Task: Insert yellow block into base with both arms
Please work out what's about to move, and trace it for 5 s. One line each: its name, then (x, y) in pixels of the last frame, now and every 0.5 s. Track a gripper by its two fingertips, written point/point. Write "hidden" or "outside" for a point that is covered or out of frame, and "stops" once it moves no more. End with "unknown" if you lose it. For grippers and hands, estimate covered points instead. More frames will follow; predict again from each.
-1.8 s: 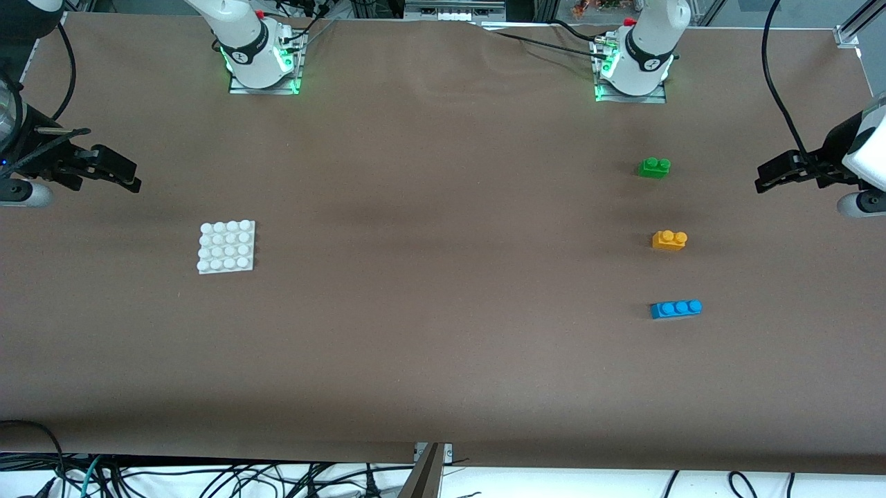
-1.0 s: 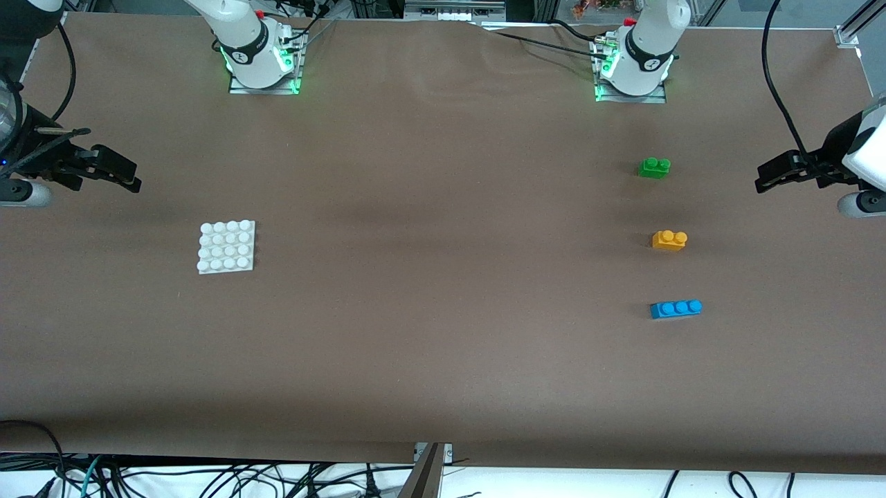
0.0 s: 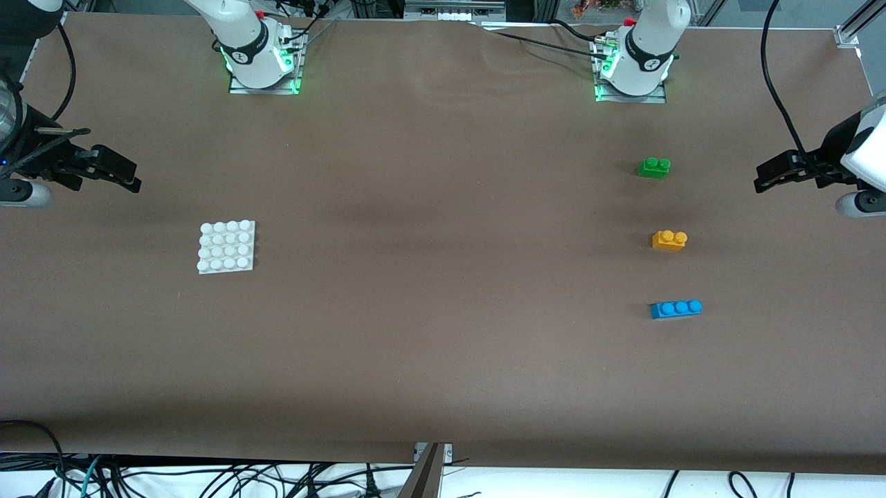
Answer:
robot's right gripper: (82, 186)/(136, 187) (82, 186)/(136, 187) (86, 189)/(139, 192) (108, 210)/(158, 213) (146, 245)/(191, 247) (180, 248)/(219, 249) (194, 248)/(231, 249) (197, 245)/(233, 244) stops

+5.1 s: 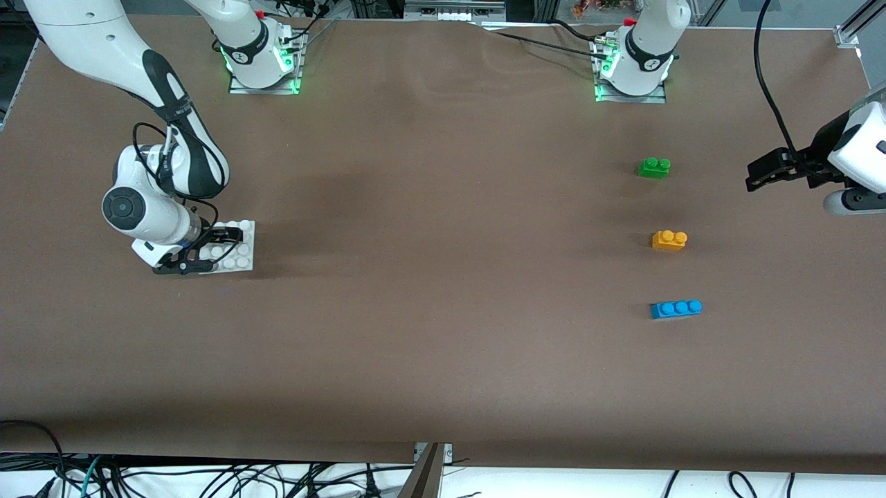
white studded base: (227, 246) (239, 252) (267, 256) (298, 257) (333, 255) (369, 250) (400, 244) (424, 237) (430, 235) stops
robot's right gripper: (200, 243)/(235, 241) (213, 248)/(249, 246) (240, 254)/(275, 252) (274, 252)/(310, 252) (308, 249)/(343, 249) (348, 243)/(383, 244) (372, 238)/(406, 241) (401, 230)/(435, 231) (406, 229)/(441, 230) (409, 230)/(443, 231) (405, 238)/(442, 237)

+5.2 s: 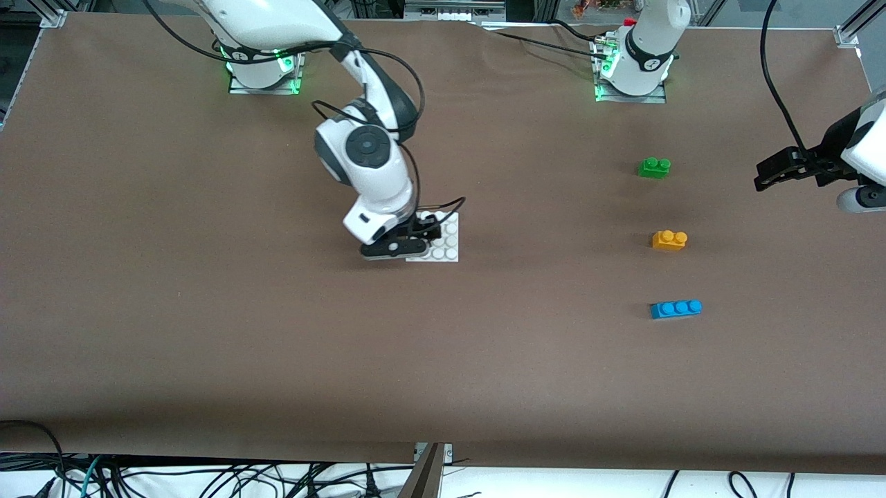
robot's left gripper: (758, 185)/(814, 180) (742, 200)/(795, 194) (726, 226)/(772, 221) (688, 238)/(728, 235) (672, 238)/(709, 242) (662, 237)/(698, 241) (659, 238)/(695, 243) (658, 236)/(693, 240) (661, 236)/(686, 239) (664, 239)/(690, 242) (645, 233)/(671, 237)
robot's right gripper: (389, 246)/(428, 243) (316, 268)/(360, 266) (223, 274)/(271, 274) (125, 247)/(178, 249) (110, 216)/(166, 214) (118, 210)/(175, 202) (68, 204)/(128, 200) (64, 201)/(121, 198) (70, 196)/(126, 195) (75, 191)/(130, 191) (77, 189)/(131, 189)

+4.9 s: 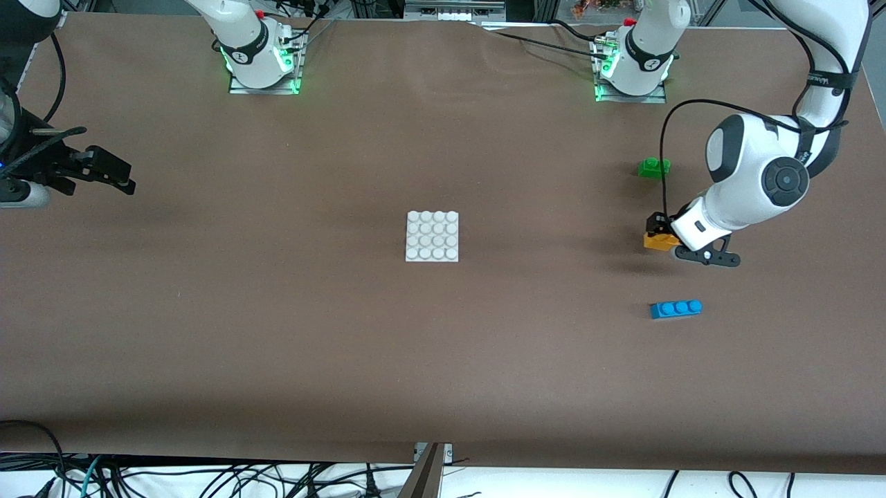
yellow block: (662, 241) (589, 235) (502, 226) hidden hidden hidden hidden hidden hidden hidden hidden
robot's left gripper: (651, 233)/(677, 238) (578, 229)/(605, 231) (490, 219)/(517, 218) (428, 208)/(454, 205) (417, 212)/(443, 209) (416, 213)/(441, 210) (417, 213)/(442, 210) (419, 217)/(444, 214) stops

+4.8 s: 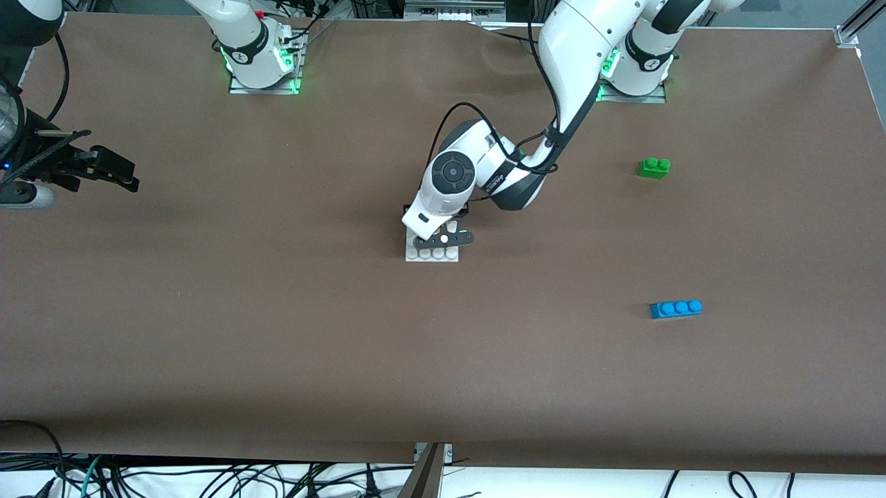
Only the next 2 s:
robot's left gripper: (417, 218)/(444, 216) (411, 219)/(447, 215) (430, 205)/(471, 199) (529, 187)/(577, 182) (649, 154)/(705, 152)

